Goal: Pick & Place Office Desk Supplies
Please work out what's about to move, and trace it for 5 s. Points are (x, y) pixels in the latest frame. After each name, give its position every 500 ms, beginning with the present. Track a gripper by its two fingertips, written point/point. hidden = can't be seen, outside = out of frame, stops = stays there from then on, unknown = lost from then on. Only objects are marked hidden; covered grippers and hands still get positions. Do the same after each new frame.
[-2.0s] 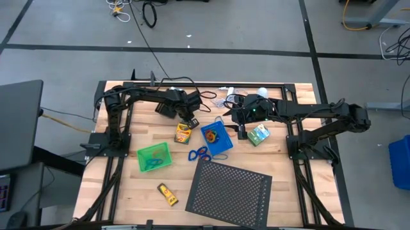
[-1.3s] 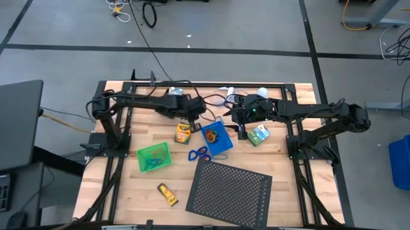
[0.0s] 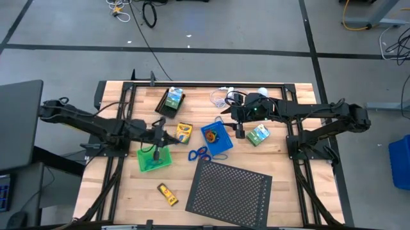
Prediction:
large blue paper clip: (181, 138) (169, 157) (163, 157) (160, 156) (160, 155) stops
robot's left gripper: (180, 142)/(180, 142) (167, 161)/(167, 161) (160, 161)/(160, 161) (160, 160)/(159, 165) (157, 158)/(157, 165) (158, 153)/(159, 161) (164, 136)/(168, 142) (176, 126)/(180, 131) (175, 125)/(179, 130) (177, 127)/(181, 132) (181, 132)/(183, 134)

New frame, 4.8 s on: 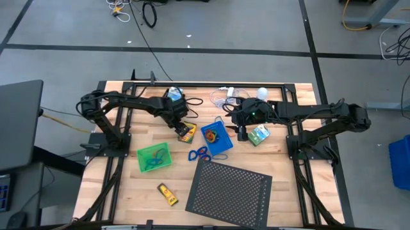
yellow crayon box: (187, 132) (188, 134) (186, 134) (185, 134) (186, 134) (190, 135) (191, 135) (189, 135) (190, 130) (189, 121) (187, 111)
robot's left gripper: (180, 128)/(183, 132) (183, 133)/(183, 133) (181, 127)/(181, 127) (183, 124)/(184, 125) (182, 127)/(186, 133) (187, 131)/(190, 135) (188, 131)/(188, 131) (188, 128)/(188, 128) (189, 125)/(190, 125) (187, 113)/(187, 113) (178, 96)/(178, 96)

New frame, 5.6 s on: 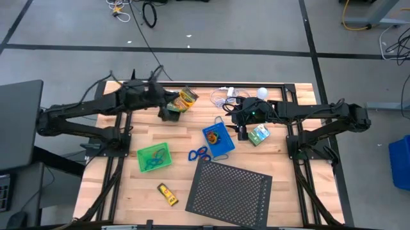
yellow crayon box: (184, 100) (174, 101) (169, 102) (169, 102) (168, 102) (172, 102) (175, 103) (174, 105) (173, 109) stops
robot's left gripper: (179, 95)/(179, 95) (163, 94)/(163, 94) (163, 100)/(163, 100) (160, 101)/(160, 101) (161, 99)/(161, 99) (166, 101)/(166, 101) (170, 101)/(170, 101) (169, 103)/(169, 103) (170, 98)/(174, 101) (181, 109)/(182, 114) (190, 114)/(191, 121)
robot's right gripper: (226, 126)/(226, 115) (226, 126)/(225, 115) (225, 125)/(224, 114) (224, 124)/(224, 114) (224, 124)/(224, 114) (224, 124)/(224, 114) (224, 124)/(224, 114) (224, 124)/(224, 114) (224, 124)/(224, 114) (224, 124)/(224, 114) (239, 132)/(240, 123)

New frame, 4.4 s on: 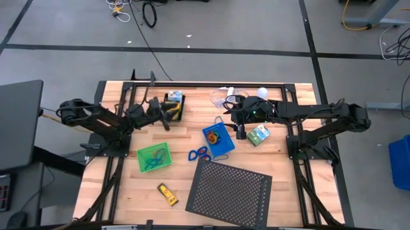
green and blue carton: (258, 135) (258, 135) (258, 135) (258, 135) (258, 135) (257, 136) (256, 138) (254, 140) (250, 138) (245, 133) (242, 122)
robot's left gripper: (178, 104)/(181, 109) (190, 114)/(190, 121) (191, 115)/(191, 121) (191, 116)/(191, 123) (191, 117)/(191, 124) (191, 117)/(191, 124) (191, 117)/(191, 124) (191, 117)/(191, 124) (191, 116)/(191, 123) stops
robot's right gripper: (224, 124)/(224, 114) (235, 131)/(235, 121) (259, 131)/(263, 123) (259, 128)/(264, 122) (265, 136)/(270, 131) (262, 132)/(268, 128) (260, 134)/(266, 130) (257, 137)/(260, 135) (254, 133)/(254, 133) (249, 127)/(249, 127) (247, 114)/(247, 114)

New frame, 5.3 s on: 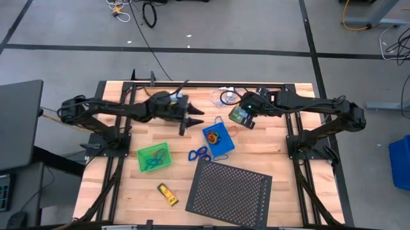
green and blue carton: (241, 115) (241, 110) (240, 109) (240, 107) (240, 108) (237, 108) (235, 106) (233, 102) (226, 96) (203, 90) (182, 99)
robot's left gripper: (204, 113)/(204, 121) (226, 110)/(226, 117) (234, 106)/(235, 112) (232, 101)/(234, 107) (233, 99)/(234, 105) (234, 102)/(235, 108) (234, 101)/(235, 104) (235, 100)/(235, 104) (231, 98)/(231, 101) (196, 89)/(197, 92) (173, 102)/(174, 105)
robot's right gripper: (246, 107)/(246, 107) (246, 101)/(246, 101) (245, 101)/(245, 101) (244, 101)/(244, 101) (243, 100)/(243, 100) (241, 100)/(241, 100) (239, 100)/(239, 100) (238, 102)/(240, 96) (235, 107)/(239, 94) (232, 115)/(234, 101) (238, 120)/(239, 105)

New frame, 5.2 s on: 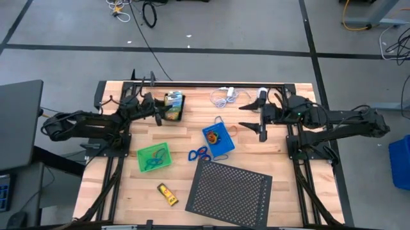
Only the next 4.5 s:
yellow crayon box: (172, 111) (172, 109) (170, 107) (168, 105) (166, 102) stops
green and blue carton: (174, 100) (175, 100) (174, 98) (171, 96) (168, 93) stops
robot's left gripper: (171, 103)/(173, 105) (172, 107)/(173, 109) (169, 107)/(171, 109) (168, 106)/(170, 107) (166, 103)/(172, 108) (167, 101)/(172, 105) (164, 97)/(170, 102) (161, 89)/(168, 94) (174, 103)/(175, 113) (178, 140)/(174, 149)
robot's right gripper: (239, 122)/(239, 108) (239, 124)/(239, 110) (239, 125)/(238, 110) (239, 125)/(238, 111) (239, 125)/(238, 111) (239, 125)/(238, 111) (239, 126)/(238, 112) (239, 126)/(238, 112) (230, 132)/(229, 119) (228, 138)/(228, 125)

